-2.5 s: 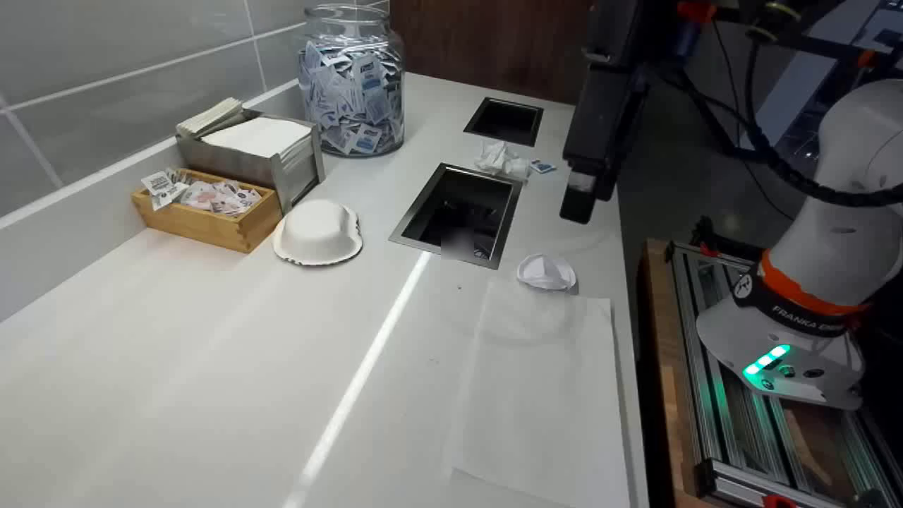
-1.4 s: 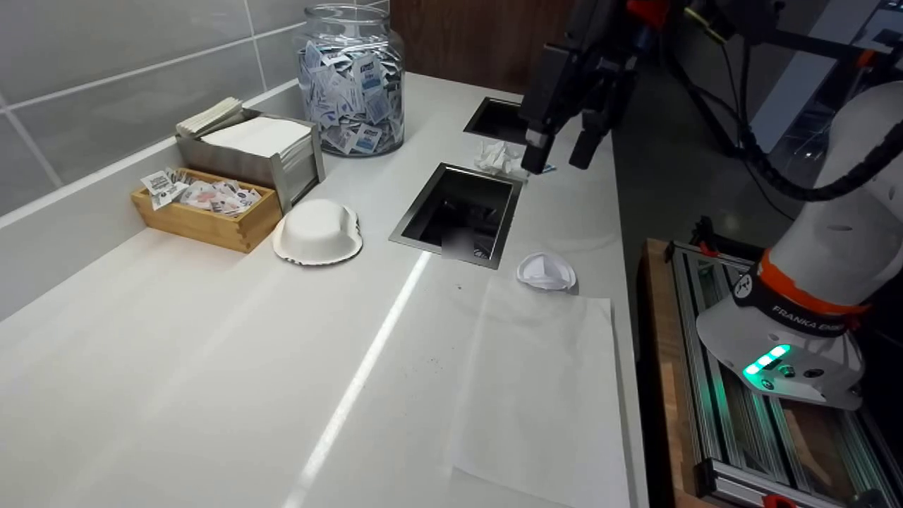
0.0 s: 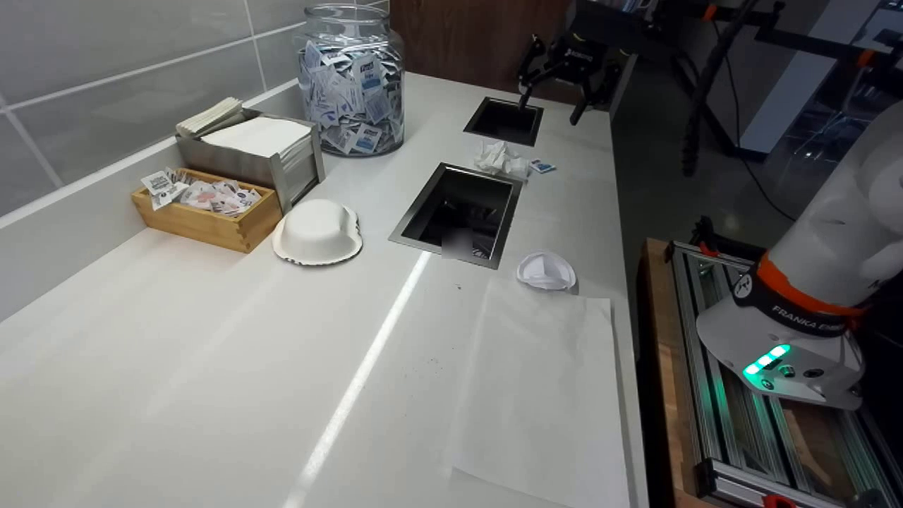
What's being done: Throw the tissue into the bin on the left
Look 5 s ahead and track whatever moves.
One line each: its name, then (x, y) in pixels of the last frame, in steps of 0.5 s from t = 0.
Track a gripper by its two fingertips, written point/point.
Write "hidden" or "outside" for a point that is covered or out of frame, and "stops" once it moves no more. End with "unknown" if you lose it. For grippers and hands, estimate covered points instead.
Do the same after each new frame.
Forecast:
gripper: (570, 122)/(523, 110) (561, 130)/(519, 116) (547, 139)/(508, 126) (542, 142)/(503, 129) (534, 155)/(496, 142) (526, 167)/(489, 155) (520, 175)/(485, 163) (506, 174)/(491, 168) (499, 170)/(496, 169) (511, 160)/(506, 158) (522, 151)/(498, 140)

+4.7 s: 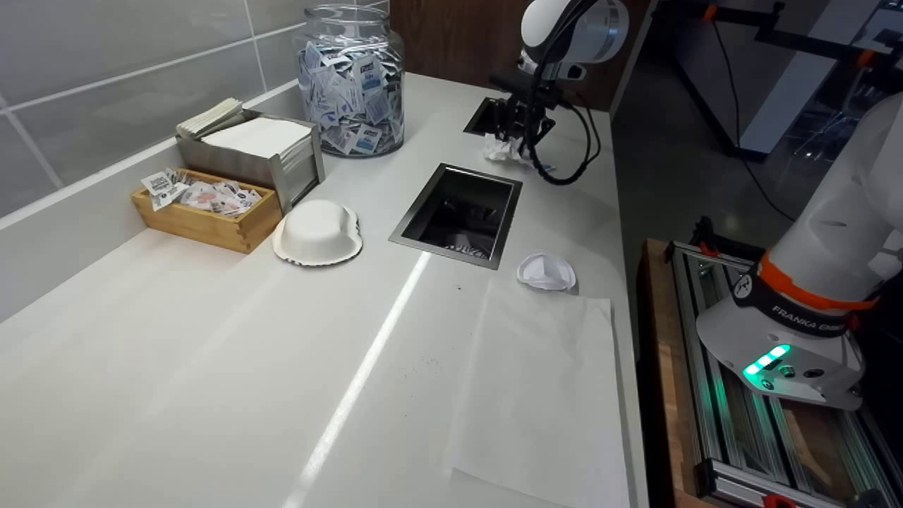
crumpled white tissue: (505, 150) (502, 150) (499, 151) (498, 151) (499, 153) (498, 153) (492, 141) (489, 141) (488, 151) stops
gripper: (518, 156)/(504, 150) (525, 146)/(493, 131) (520, 142)/(486, 127) (516, 153)/(482, 140) (511, 164)/(487, 156) (499, 159)/(494, 158) (497, 154)/(488, 151) (510, 137)/(479, 126) (515, 146)/(479, 134) (516, 161)/(481, 153) (502, 161)/(487, 158)

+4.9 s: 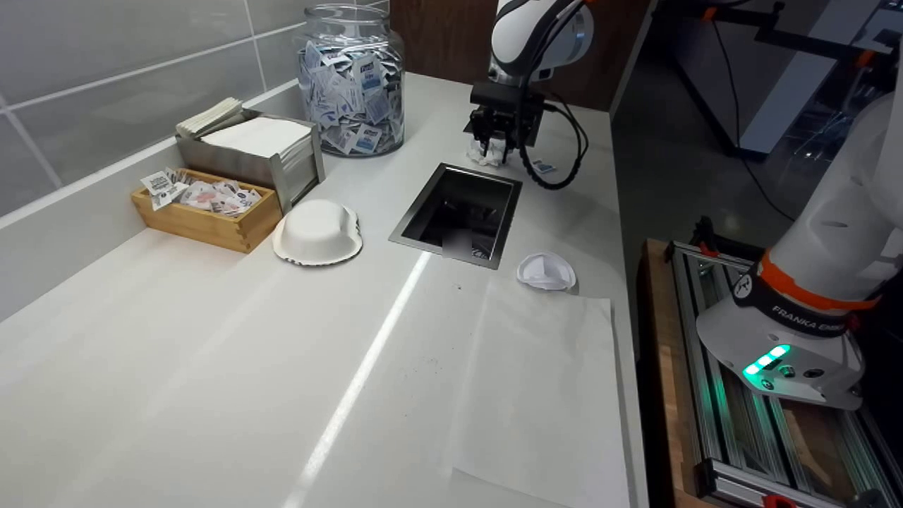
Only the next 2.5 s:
crumpled white tissue: (488, 152) (487, 149) (477, 144) (473, 178) (468, 212) (464, 244)
gripper: (504, 161)/(486, 158) (493, 156)/(490, 155) (486, 149)/(483, 149) (490, 162)/(487, 162) (501, 165)/(474, 163) (517, 155)/(473, 150)

